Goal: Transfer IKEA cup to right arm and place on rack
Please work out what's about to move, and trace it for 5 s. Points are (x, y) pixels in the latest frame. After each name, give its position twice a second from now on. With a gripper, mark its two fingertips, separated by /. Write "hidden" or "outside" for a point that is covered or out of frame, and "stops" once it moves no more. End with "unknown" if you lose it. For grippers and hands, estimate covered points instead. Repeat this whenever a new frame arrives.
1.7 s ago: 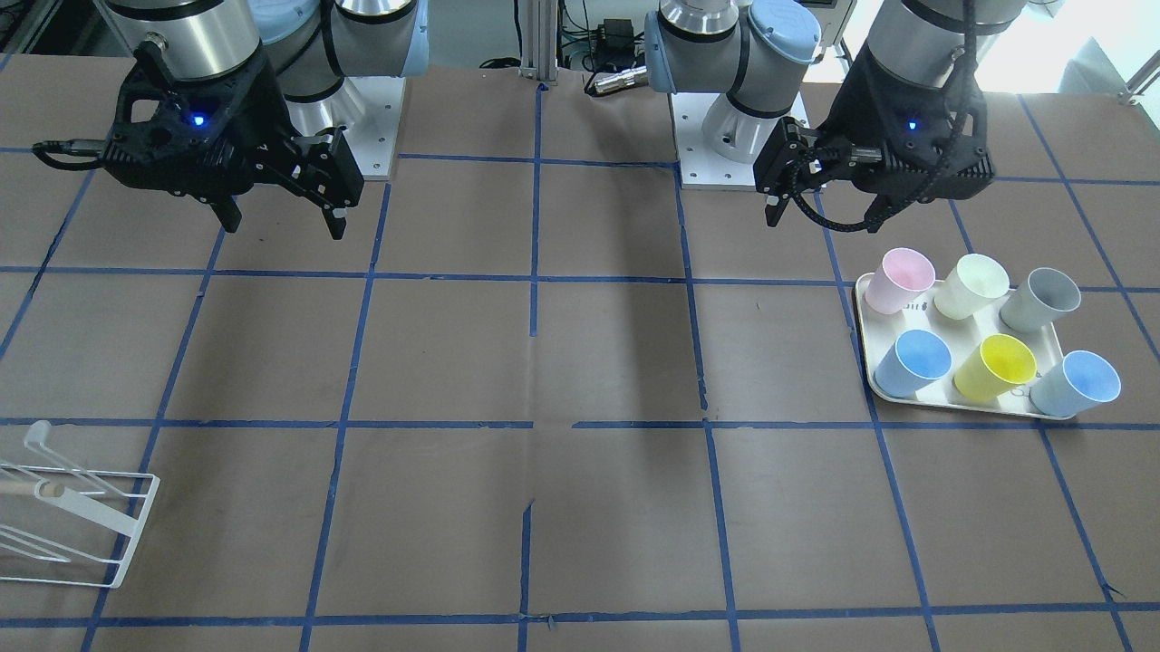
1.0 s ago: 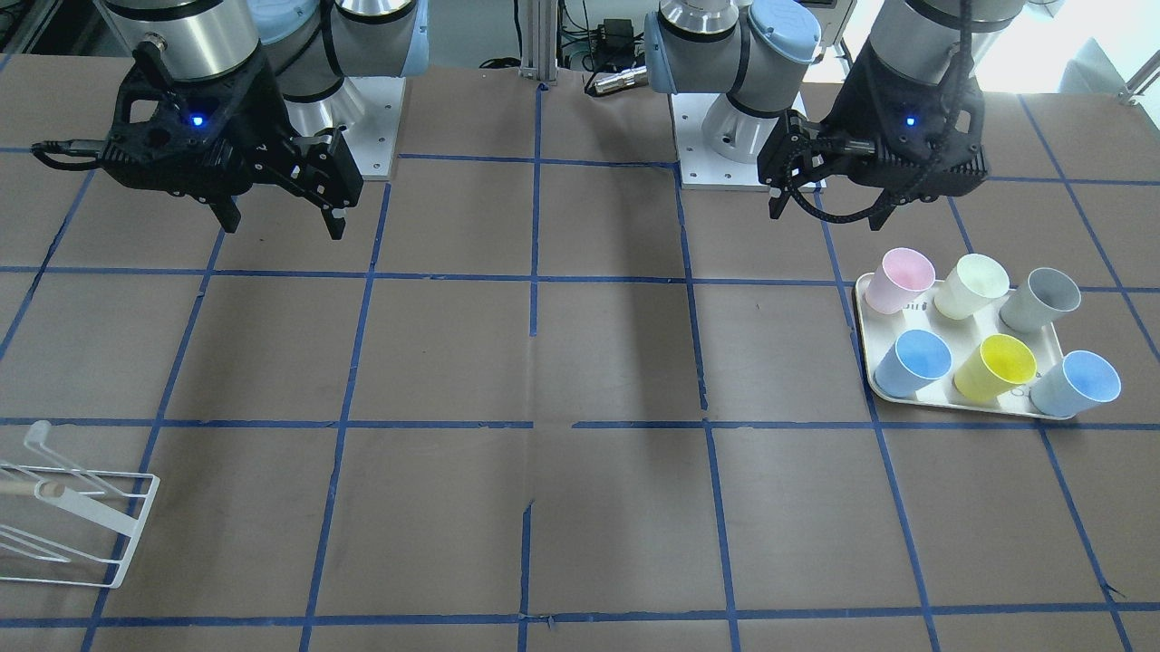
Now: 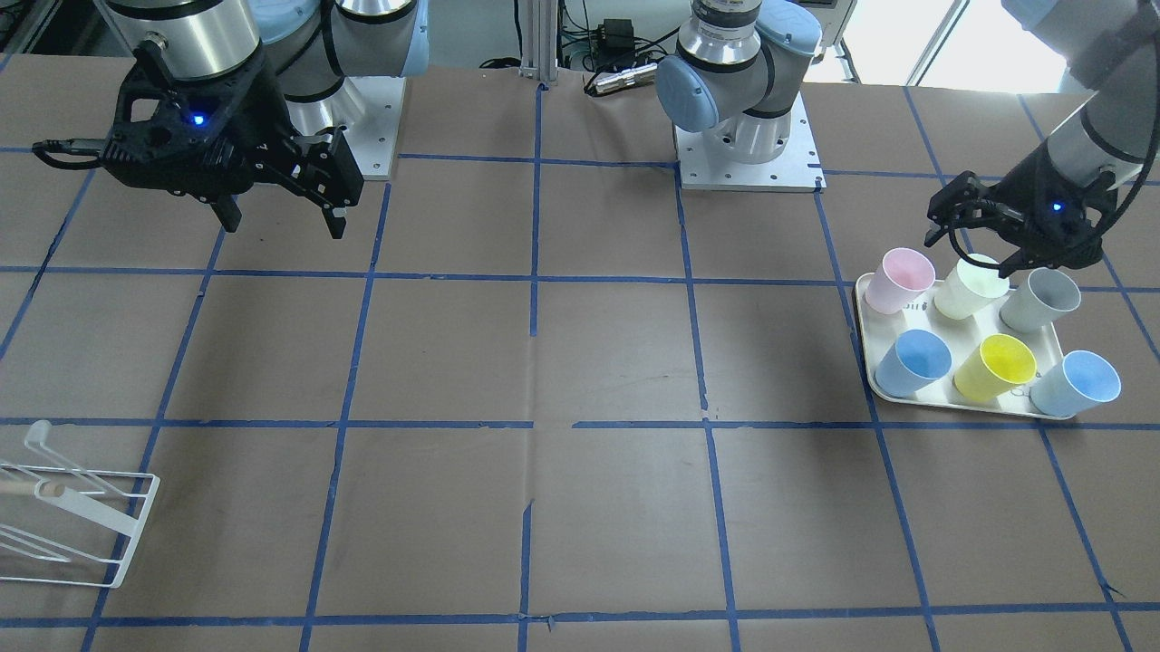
pink cup: (899, 281) (899, 281) (899, 281) (899, 281) (897, 283) (895, 277) (891, 249) (816, 229) (688, 212) (582, 195) (523, 183)
robot's left gripper: (995, 281)/(930, 252) (971, 299)/(912, 270) (965, 304)/(910, 273) (957, 303)/(912, 278) (935, 298)/(919, 288) (928, 291)/(927, 290) (940, 269)/(939, 268) (859, 238)/(858, 237) (728, 237)/(727, 236) (587, 213)/(587, 212) (497, 200)/(497, 198)
robot's right gripper: (335, 232)/(240, 226) (335, 232)/(240, 226) (334, 232)/(240, 226) (335, 231)/(240, 226) (335, 231)/(240, 226) (335, 232)/(240, 226) (333, 233)/(238, 227) (292, 237)/(195, 231) (211, 216)/(114, 213) (119, 188)/(27, 192) (89, 153)/(29, 168)

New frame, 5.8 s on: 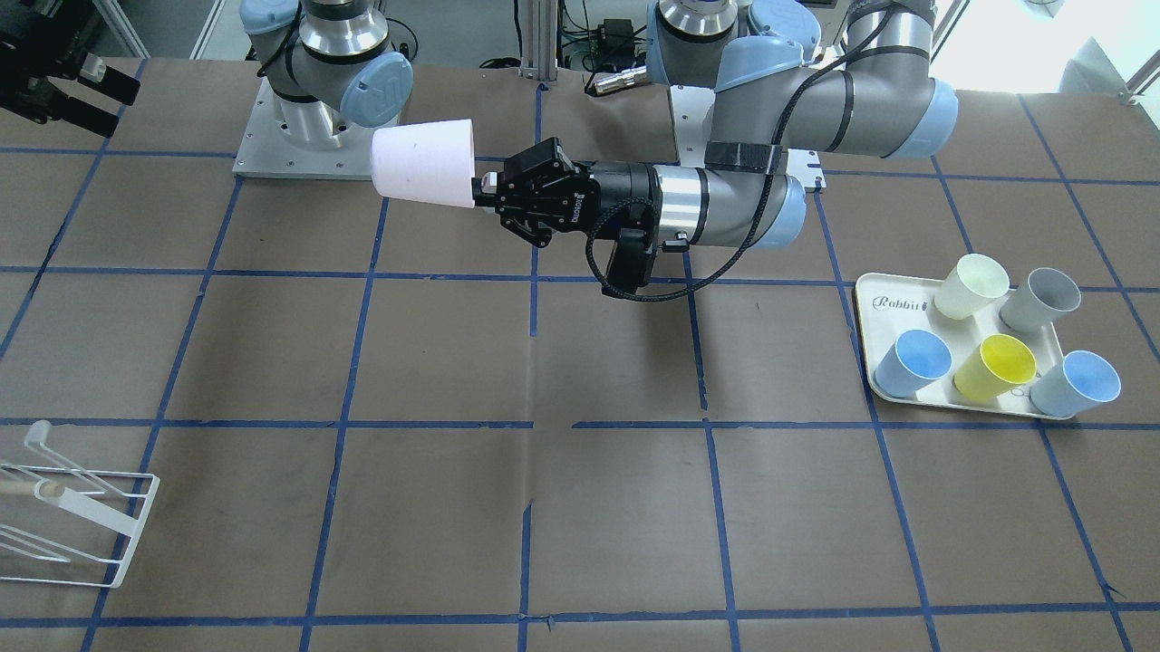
pink cup: (424, 163) (417, 154) (408, 146) (397, 139) (386, 132) stops
robot's left gripper: (444, 187)/(444, 186) (441, 182)/(440, 180) (440, 181)/(439, 180) (438, 180)/(438, 178) (418, 167)/(418, 165) (406, 155)/(406, 153) (405, 161)/(405, 160) stops
robot's right gripper: (146, 98)/(142, 129) (147, 113)/(164, 151) (164, 129)/(194, 184) (197, 99)/(234, 170) (283, 116)/(314, 187) (324, 115)/(353, 184) (326, 91)/(359, 160) (326, 85)/(361, 152) (326, 93)/(360, 160) (327, 100)/(360, 166) (334, 94)/(367, 158)

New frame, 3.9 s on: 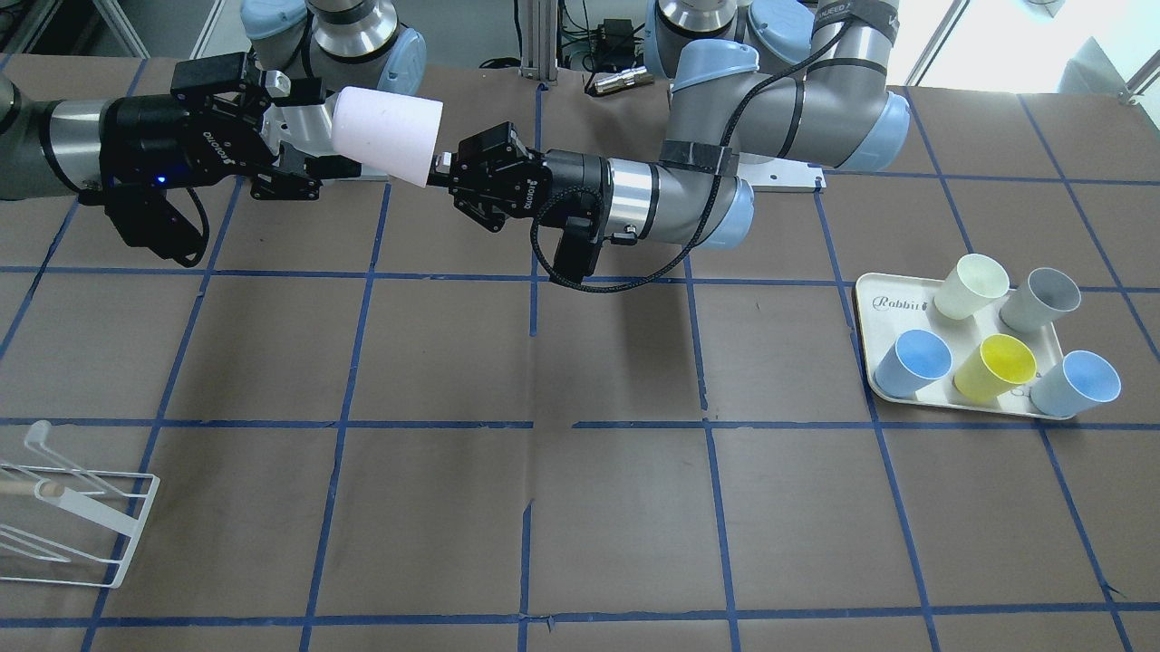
pink cup: (388, 134) (384, 132) (381, 130) (380, 131) (383, 135) (386, 139) (388, 136) (386, 141) (372, 162) (354, 185) (284, 233)
robot's left gripper: (406, 170)/(406, 169) (405, 160)/(405, 158) (405, 162)/(405, 161) (405, 170)/(405, 169) (404, 171)/(405, 170) (404, 171)/(404, 169) (409, 190)/(413, 144) (440, 211)/(446, 150) (523, 254)/(519, 199) (577, 287)/(554, 248) (652, 326)/(603, 299)
robot's right gripper: (326, 91)/(360, 157) (326, 100)/(360, 166) (331, 96)/(364, 161) (348, 93)/(376, 153) (356, 104)/(379, 154) (355, 110)/(378, 158) (356, 112)/(378, 157) (356, 111)/(376, 157) (355, 117)/(367, 170) (340, 157)/(336, 203) (295, 224)/(269, 255)

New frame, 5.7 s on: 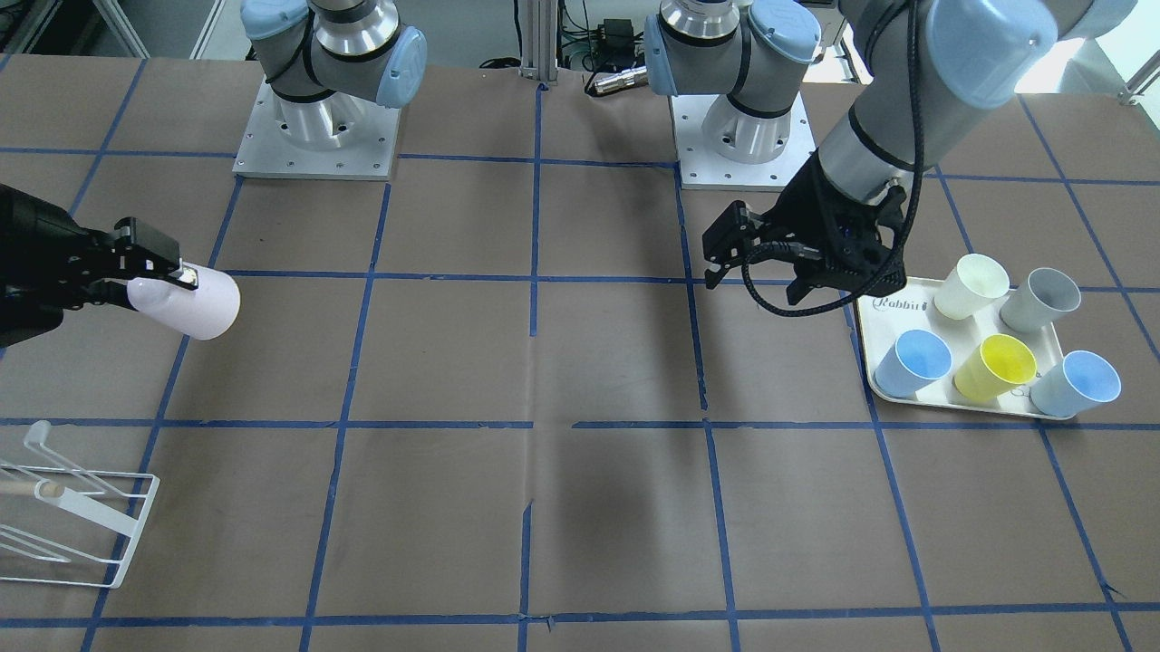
pink cup: (185, 301) (125, 346) (65, 392) (37, 423) (42, 439) (46, 452) (51, 451) (58, 447) (66, 442) stops
robot's left gripper: (811, 278)/(734, 267) (854, 224)/(771, 226) (841, 239)/(754, 239) (830, 249)/(741, 244) (830, 249)/(741, 243) (834, 248)/(744, 242) (857, 248)/(769, 240) stops
robot's right gripper: (166, 298)/(112, 314) (77, 357)/(9, 365) (51, 383)/outside (53, 399)/outside (61, 421)/outside (67, 436)/(2, 443) (67, 434)/outside (84, 385)/outside (175, 315)/(75, 315) (306, 284)/(210, 279) (350, 243)/(255, 237)

